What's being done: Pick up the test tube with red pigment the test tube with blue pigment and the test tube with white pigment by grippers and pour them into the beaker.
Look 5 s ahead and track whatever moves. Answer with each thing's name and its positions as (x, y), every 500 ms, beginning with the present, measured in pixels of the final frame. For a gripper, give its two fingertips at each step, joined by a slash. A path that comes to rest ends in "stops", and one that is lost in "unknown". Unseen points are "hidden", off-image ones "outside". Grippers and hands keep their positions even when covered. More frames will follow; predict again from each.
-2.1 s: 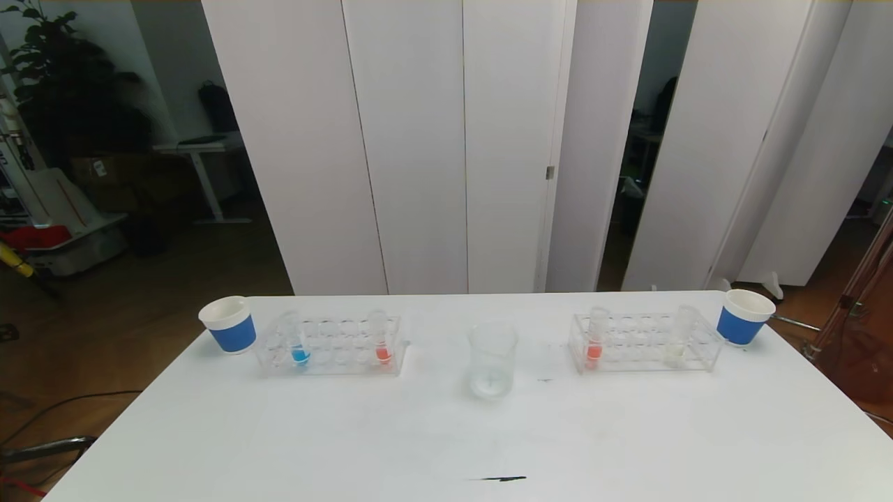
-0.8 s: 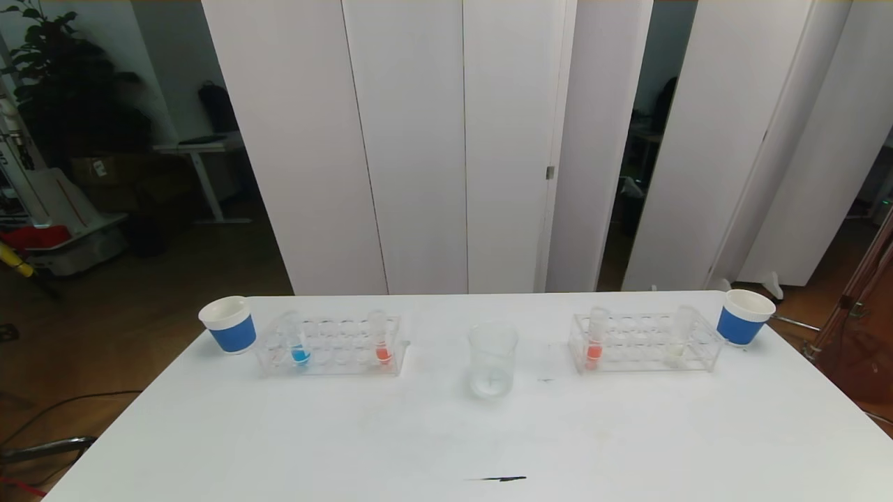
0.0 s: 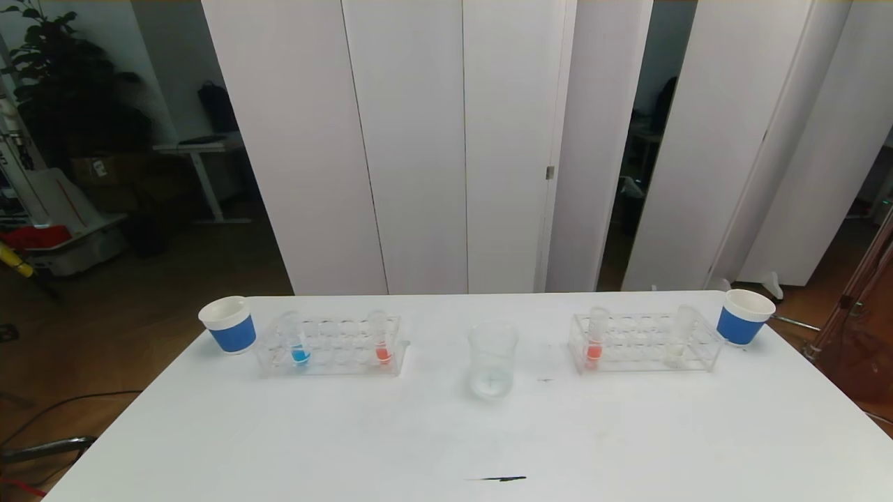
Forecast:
right gripper: outside outside (816, 199)/(882, 204) (752, 222)/(815, 227) (645, 259)/(703, 265) (619, 304)/(674, 309) (593, 349)/(645, 353) (575, 337)/(623, 340) (563, 328)/(609, 331) (562, 323)/(607, 326) (566, 320)/(605, 323)

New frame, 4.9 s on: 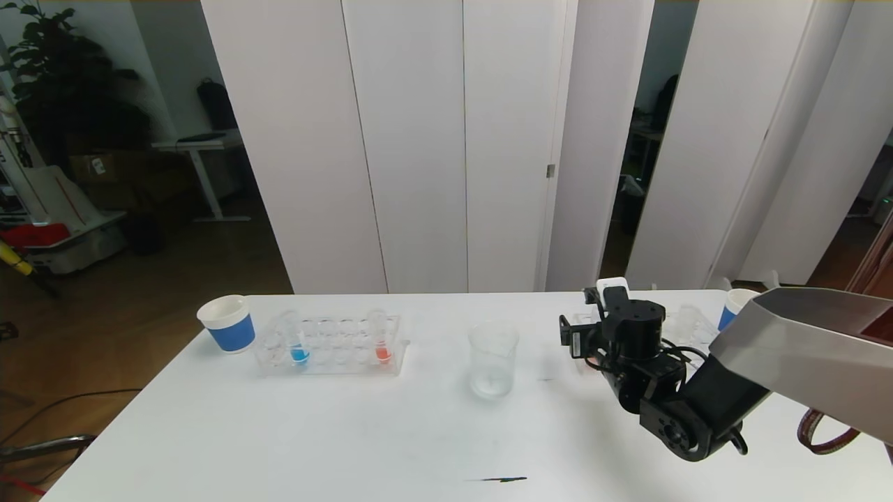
test tube with red pigment: (596, 339) (596, 338) (598, 326) (601, 315) (603, 269) (587, 235) (548, 255) (521, 270) (518, 267) (520, 264) (524, 261)
right gripper: (561, 321)/(606, 323) (581, 318)/(604, 322) (584, 308)/(607, 312) (587, 296)/(611, 301) (588, 251)/(614, 253) (572, 219)/(599, 221) (532, 236)/(560, 237) (500, 257)/(529, 250) (496, 266)/(514, 250) (497, 271)/(506, 248) (503, 270)/(509, 246)

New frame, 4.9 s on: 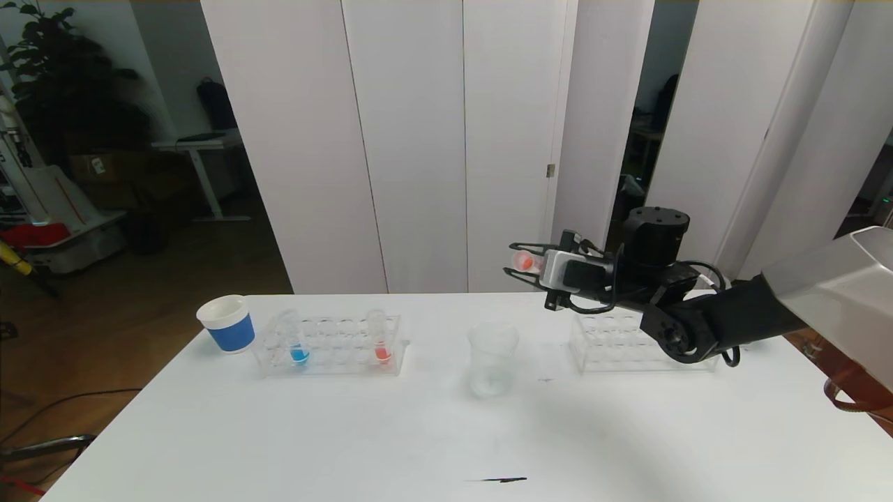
test tube with red pigment: (525, 261) (521, 262) (519, 261) (516, 256) (513, 252) (512, 247) (511, 244) (508, 241) (512, 223) (530, 201) (545, 208)
right gripper: (504, 269)/(511, 245) (500, 271)/(505, 248) (499, 271)/(500, 249) (494, 268)/(496, 247) (491, 264)/(492, 244) (490, 260)/(490, 242) (490, 257)/(490, 240) (487, 254)/(487, 237) (488, 231)/(490, 212) (513, 211)/(517, 190) (531, 209)/(541, 196)

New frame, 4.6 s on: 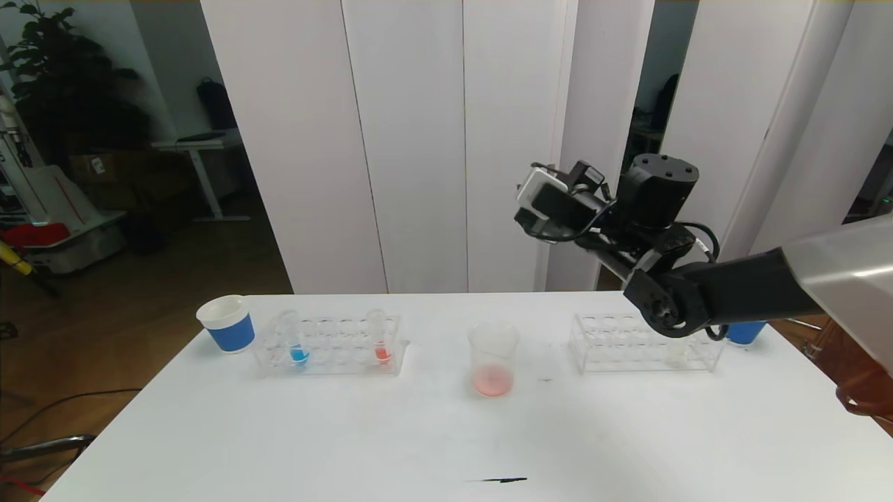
test tube with red pigment: (533, 197) (548, 211) (564, 225) (598, 228) (709, 183) (807, 163) (797, 204) (779, 242) (766, 273) (750, 296) (745, 302)
right gripper: (518, 206)/(522, 185) (535, 210)/(546, 198) (552, 213)/(571, 211) (587, 207)/(612, 213) (696, 164)/(723, 169) (793, 145)/(821, 152) (782, 188)/(808, 194) (763, 228)/(788, 233) (752, 259)/(776, 265) (735, 282)/(760, 286) (740, 273)/(772, 279)

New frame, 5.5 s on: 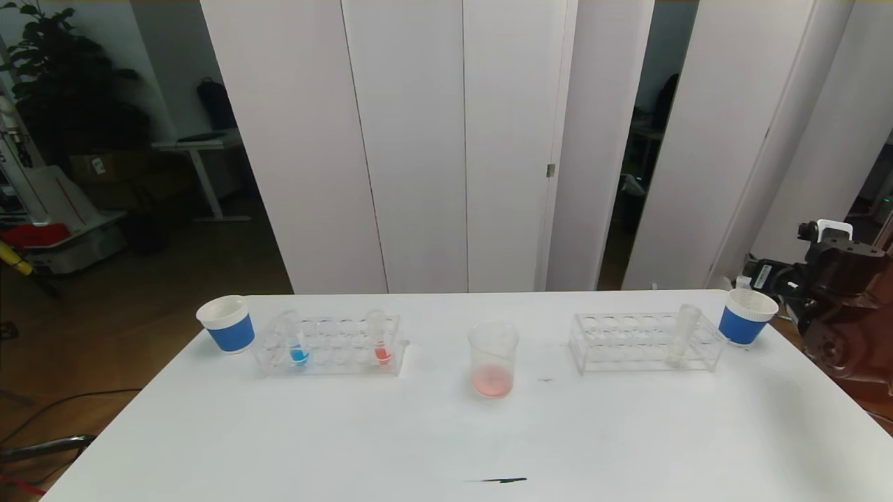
right gripper: (746, 262)/(787, 271) (803, 238)/(846, 247) (875, 226)/(892, 236) outside outside outside outside outside outside outside outside

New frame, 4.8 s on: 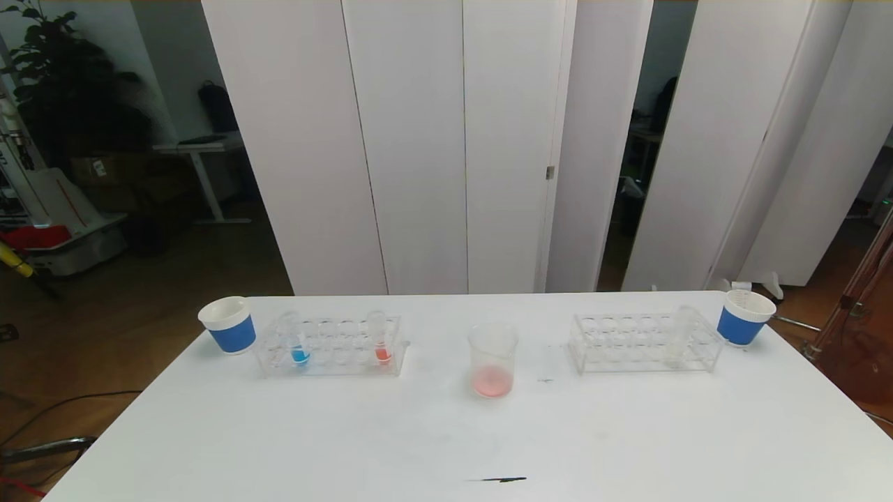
left gripper: outside outside outside (184, 290)/(255, 280) (248, 323)/(304, 319) (261, 342)/(315, 338) (273, 326)/(321, 322) (276, 325)/(321, 321) (282, 327)/(308, 327) (283, 327)/(305, 327) (278, 319)/(300, 319)

